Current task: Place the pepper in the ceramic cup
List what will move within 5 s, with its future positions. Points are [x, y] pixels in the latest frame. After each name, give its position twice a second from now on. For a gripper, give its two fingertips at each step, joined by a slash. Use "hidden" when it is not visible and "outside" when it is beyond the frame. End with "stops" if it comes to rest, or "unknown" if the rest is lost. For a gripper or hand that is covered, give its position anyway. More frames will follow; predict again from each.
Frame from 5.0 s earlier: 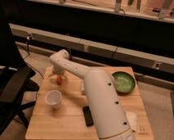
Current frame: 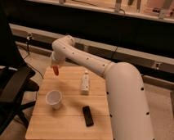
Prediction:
red pepper: [55, 70] [55, 71] [55, 73] [55, 74] [55, 75] [55, 77] [55, 78] [55, 80] [55, 81] [55, 82] [55, 84]
robot's right gripper: [56, 69]/[55, 69] [56, 69]/[55, 69] [56, 70]/[55, 70] [56, 71]/[54, 71] [56, 72]/[54, 73] [56, 74]/[55, 75] [55, 76]/[54, 77] [55, 78]/[54, 78] [55, 79]/[54, 80] [54, 81]/[53, 81] [54, 82]/[53, 83]

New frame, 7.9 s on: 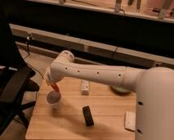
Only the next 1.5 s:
red pepper: [55, 87] [54, 95] [51, 99] [50, 100]
robot's right gripper: [53, 84]/[52, 85] [55, 90]/[51, 92] [57, 92]/[41, 97] [59, 93]/[42, 97]

